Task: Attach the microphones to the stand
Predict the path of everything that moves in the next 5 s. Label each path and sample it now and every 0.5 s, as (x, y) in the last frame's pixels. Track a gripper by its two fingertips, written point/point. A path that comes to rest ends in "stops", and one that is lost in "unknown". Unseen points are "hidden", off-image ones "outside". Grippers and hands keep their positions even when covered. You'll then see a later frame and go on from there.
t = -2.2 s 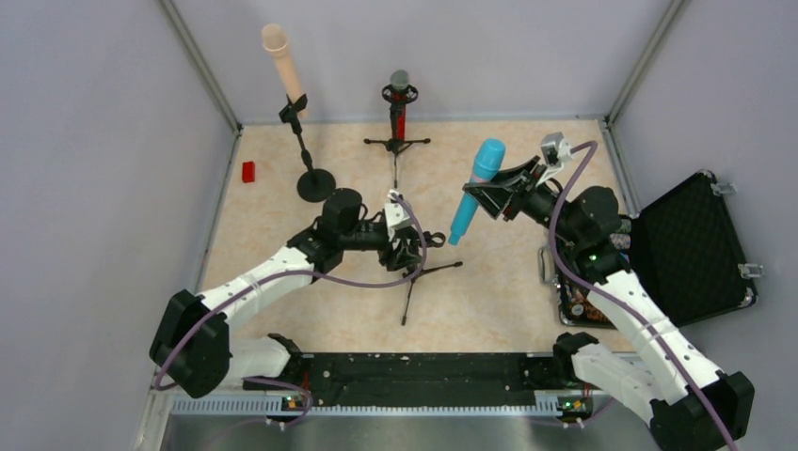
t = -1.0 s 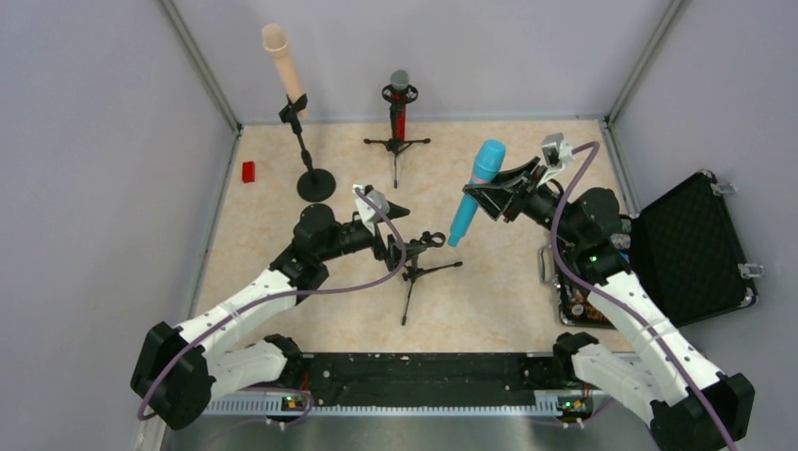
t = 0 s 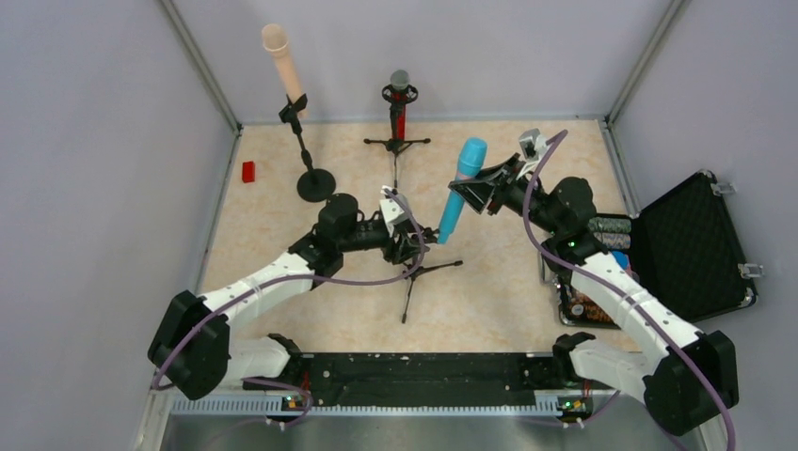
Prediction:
robot's right gripper: (450, 182)/(457, 175) (449, 176)/(456, 169) (454, 175)/(461, 168) (448, 184)/(456, 176) (440, 193)/(448, 183) (438, 199)/(446, 188) (438, 203)/(447, 192) (439, 204)/(448, 194) (433, 230)/(452, 209) (434, 241)/(457, 215) (435, 243)/(458, 219)

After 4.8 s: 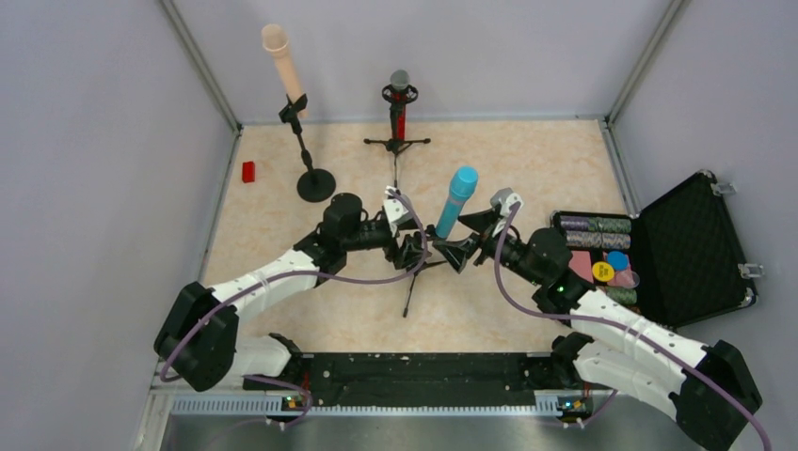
blue microphone: (456, 199) (458, 194) (459, 188) (456, 172) (451, 158) (450, 148) (450, 141) (445, 124) (435, 95) (446, 103) (455, 108)
black tripod microphone stand with clip: (421, 259) (420, 257) (420, 253) (425, 243) (429, 238) (431, 234) (432, 229) (432, 224) (431, 215) stops
robot's left gripper: (422, 227)/(432, 253) (426, 232)/(431, 245) (427, 227)/(431, 240) (428, 214)/(433, 228) (431, 208)/(436, 221) (433, 200)/(439, 213) (434, 195)/(439, 208) (430, 192)/(437, 203) (422, 162)/(434, 170) (429, 172)/(438, 184) (430, 169)/(438, 183)
robot's right gripper: (434, 242)/(456, 218) (440, 249)/(463, 225) (438, 261)/(456, 236) (433, 258)/(448, 234) (426, 243)/(440, 222) (419, 243)/(432, 225) (421, 239)/(434, 223) (423, 233)/(430, 225) (430, 235)/(438, 229) stops

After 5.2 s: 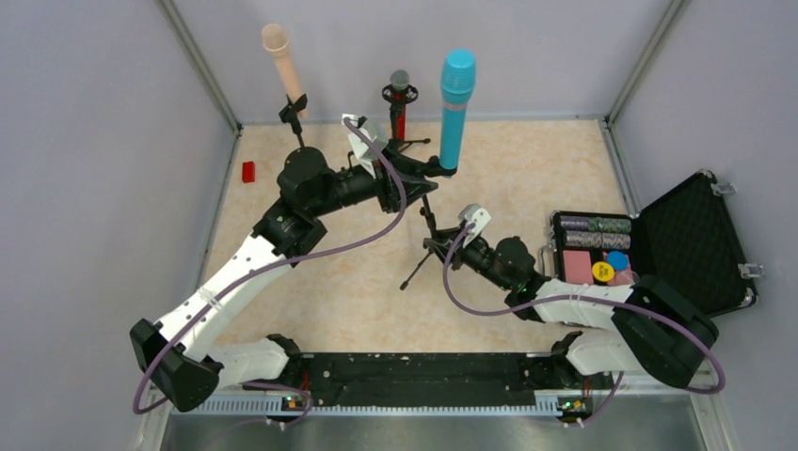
blue microphone: (455, 106) (447, 100) (443, 91) (441, 87) (449, 79) (467, 65) (487, 57) (495, 55) stops
black tripod microphone stand with clip: (430, 217) (430, 216) (422, 211) (415, 209) (420, 200) (434, 183) (448, 169) (452, 165) stops
robot's left gripper: (429, 167)/(437, 181) (423, 165)/(431, 180) (415, 155)/(425, 170) (409, 150)/(420, 162) (415, 146)/(426, 155) (438, 120)/(448, 130) (457, 106)/(465, 116) (461, 107)/(470, 117) (458, 96)/(475, 118) (453, 86)/(473, 114) (423, 122)/(443, 149)
robot's right gripper: (427, 237)/(432, 232) (428, 239)/(447, 223) (425, 241)/(448, 217) (431, 237)/(452, 216) (441, 232)/(461, 210) (447, 215)/(468, 189) (449, 216)/(470, 190) (448, 216)/(469, 191) (446, 217)/(468, 192) (445, 218)/(467, 193) (436, 222)/(456, 202)

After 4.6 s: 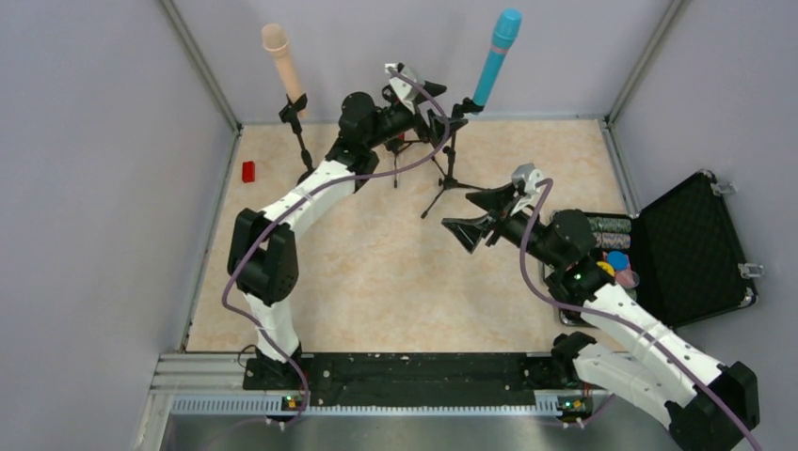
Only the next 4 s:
robot's left gripper: (445, 88)/(466, 118) (415, 145)/(436, 168) (389, 211)/(413, 226) (336, 222)/(366, 230) (292, 222)/(327, 223) (286, 221)/(321, 223) (281, 220)/(315, 220) (275, 213)/(310, 210) (275, 214)/(309, 211)
robot's right gripper: (444, 218)/(465, 195) (433, 224)/(451, 206) (456, 221)/(471, 216) (493, 208)/(518, 207) (519, 220)/(553, 222) (527, 231)/(562, 233) (530, 221)/(567, 221) (528, 220)/(566, 220) (529, 214)/(566, 215)

